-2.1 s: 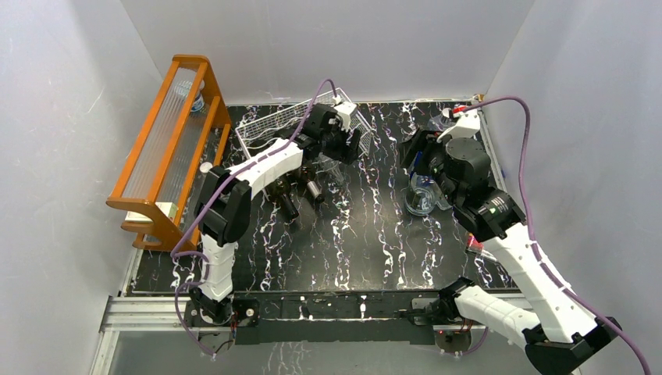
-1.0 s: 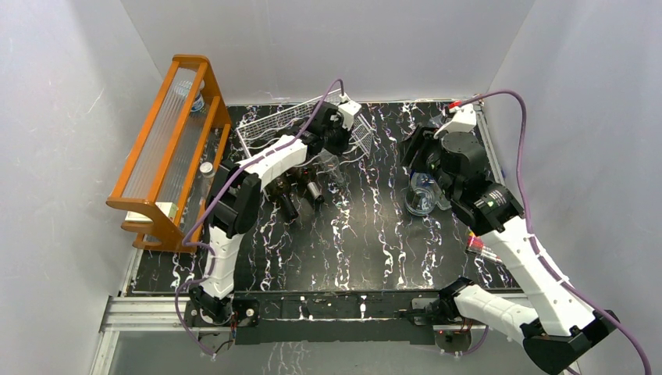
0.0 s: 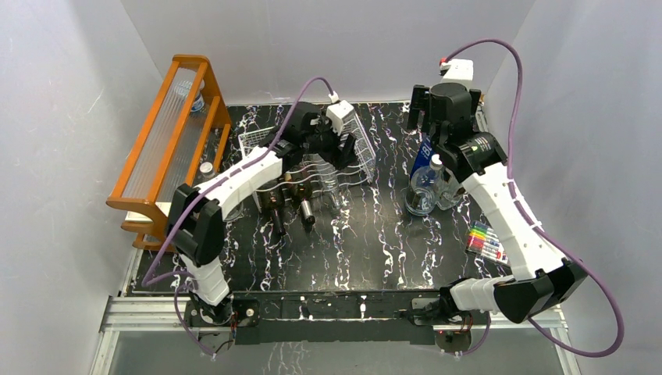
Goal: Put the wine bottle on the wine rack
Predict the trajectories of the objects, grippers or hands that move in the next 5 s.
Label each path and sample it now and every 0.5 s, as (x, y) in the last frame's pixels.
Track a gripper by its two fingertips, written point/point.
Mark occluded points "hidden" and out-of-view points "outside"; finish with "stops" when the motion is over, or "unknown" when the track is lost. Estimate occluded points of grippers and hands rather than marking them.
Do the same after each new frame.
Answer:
blue BLU bottle: (428, 153) (428, 153) (428, 153) (428, 153) (428, 153) (427, 154) (420, 152) (404, 161) (383, 177) (368, 190) (366, 185)
robot's left gripper: (341, 145)/(357, 160) (317, 130)/(344, 143) (309, 154)/(332, 172) (315, 155)/(336, 173) (316, 156)/(337, 174) (316, 156)/(337, 174) (314, 157)/(337, 173) (316, 158)/(338, 173) (328, 174)/(347, 193) (351, 187)/(365, 212) (356, 193)/(362, 211)
robot's right gripper: (420, 112)/(455, 115) (437, 117)/(472, 120) (431, 131)/(462, 125) (430, 132)/(452, 126) (428, 135)/(454, 127) (429, 133)/(449, 127) (427, 126)/(448, 125) (396, 139)/(416, 134) (390, 165)/(408, 163) (386, 166)/(403, 168) (384, 167)/(400, 170)

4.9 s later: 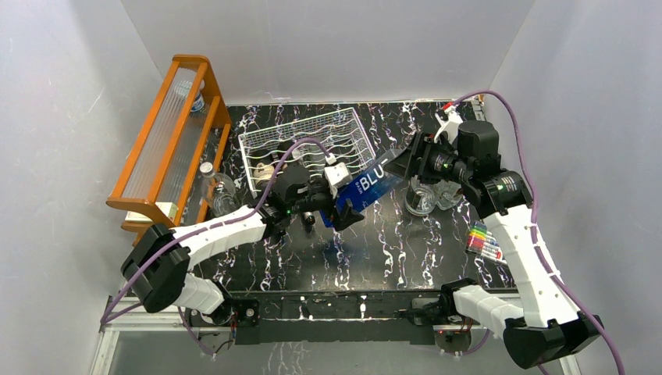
blue BLU bottle: (366, 185) (365, 184) (364, 188) (363, 185) (362, 182) (363, 179) (362, 179) (363, 180) (365, 181) (369, 185) (373, 204)
robot's left gripper: (352, 191)/(365, 217) (355, 192)/(362, 211) (347, 183)/(351, 204) (346, 167)/(345, 187) (352, 157)/(350, 176) (356, 153)/(353, 171) (358, 155)/(354, 173) (358, 156)/(353, 175) (358, 146)/(354, 177) (344, 149)/(346, 183) (317, 139)/(342, 168)
robot's right gripper: (386, 166)/(402, 168) (384, 168)/(400, 171) (389, 163)/(410, 163) (392, 162)/(417, 152) (384, 185)/(407, 175) (381, 198)/(400, 189) (380, 203)/(398, 194) (380, 205)/(397, 196) (384, 205)/(402, 196) (390, 209)/(408, 200) (393, 231)/(411, 224)

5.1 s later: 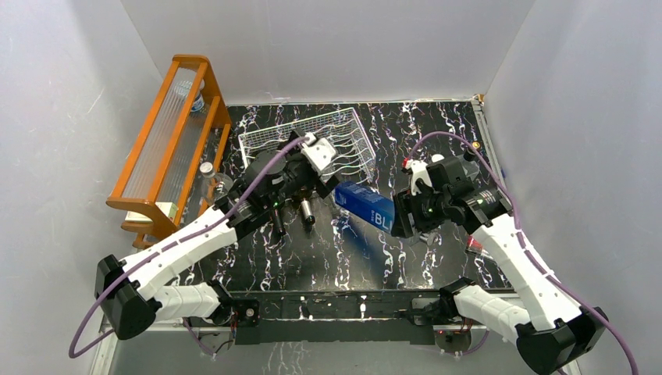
blue BLU bottle: (374, 209) (377, 201) (373, 197) (368, 195) (361, 188) (357, 174) (353, 166) (351, 165) (351, 169) stops
robot's left gripper: (317, 140)/(342, 169) (304, 138)/(333, 152) (298, 146)/(327, 155) (297, 147)/(325, 156) stops
robot's right gripper: (392, 231)/(411, 224) (392, 223)/(412, 217) (385, 218)/(405, 215) (378, 216)/(397, 215) (368, 211)/(386, 210) (364, 201)/(382, 200) (359, 193)/(377, 191) (355, 188)/(374, 187) (352, 174)/(375, 172) (352, 164)/(376, 163) (364, 143)/(392, 141)

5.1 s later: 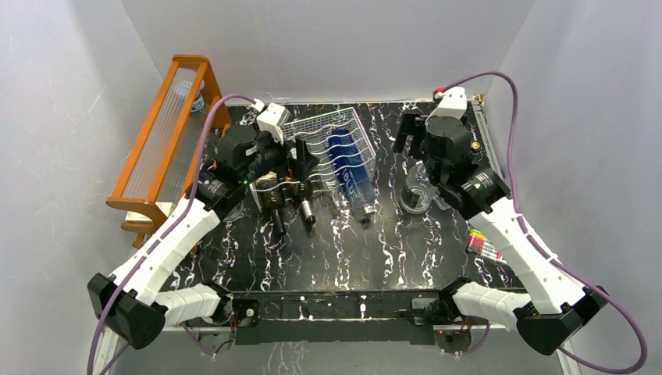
round clear bottle: (420, 184) (420, 184) (420, 185) (418, 187) (410, 176) (408, 160) (408, 164) (406, 173) (401, 177) (397, 180) (394, 181)
robot's left gripper: (290, 146)/(319, 158) (292, 153)/(319, 166) (296, 156)/(322, 168) stops
robot's right gripper: (401, 130)/(434, 133) (427, 147)/(459, 152) (420, 161)/(441, 163) (422, 168)/(435, 169) (415, 154)/(427, 155) (412, 137)/(424, 139) (414, 156)/(426, 159) (411, 174)/(423, 177) (401, 210)/(412, 212) (394, 221)/(405, 222) (392, 226)/(404, 226)

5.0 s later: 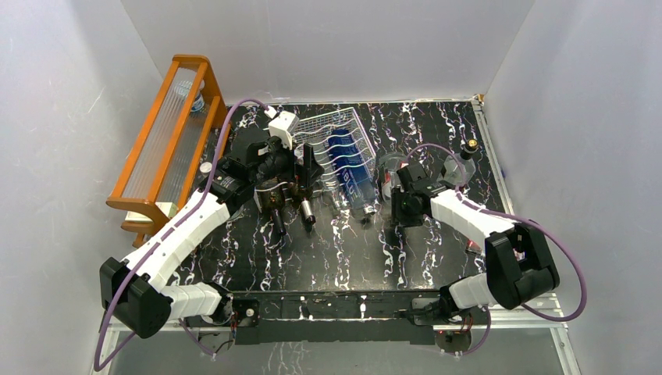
round clear bottle: (394, 181) (393, 183) (390, 181) (389, 181) (392, 179) (398, 178) (400, 166) (379, 134) (353, 128) (344, 128) (345, 127)
robot's left gripper: (297, 158)/(323, 169) (297, 159)/(324, 170) (298, 160)/(324, 171) (297, 161)/(323, 172) (296, 161)/(323, 172) (296, 161)/(323, 171) (287, 154)/(316, 164) (270, 145)/(301, 155) stops
robot's right gripper: (393, 224)/(404, 225) (391, 227)/(402, 227) (384, 219)/(402, 220) (386, 212)/(399, 213) (389, 211)/(400, 212) (396, 210)/(407, 210) (396, 200)/(408, 200) (369, 165)/(380, 164) (351, 161)/(361, 160) (349, 159)/(359, 159) (349, 155)/(370, 153)

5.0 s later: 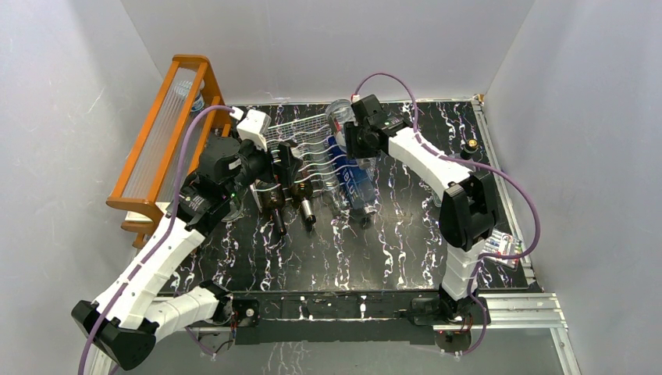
square clear bottle with gold cap: (454, 180) (454, 180) (454, 180) (454, 180) (454, 180) (453, 179) (440, 173) (424, 166) (409, 160) (406, 169) (408, 174)
robot's left gripper: (270, 149)/(302, 160) (271, 149)/(302, 160) (272, 149)/(303, 160) (275, 148)/(305, 160) (278, 150)/(308, 161) (279, 150)/(309, 161) (279, 149)/(309, 160) (279, 150)/(309, 161) (282, 151)/(311, 162) (286, 153)/(315, 163) (291, 152)/(319, 163)
robot's right gripper: (349, 157)/(363, 156) (351, 135)/(374, 134) (374, 118)/(403, 118) (453, 121)/(490, 129) (459, 153)/(484, 160) (464, 149)/(482, 154) (462, 149)/(474, 151) (441, 137)/(451, 140) (421, 131)/(432, 133) (421, 159)/(431, 161) (412, 192)/(422, 194)

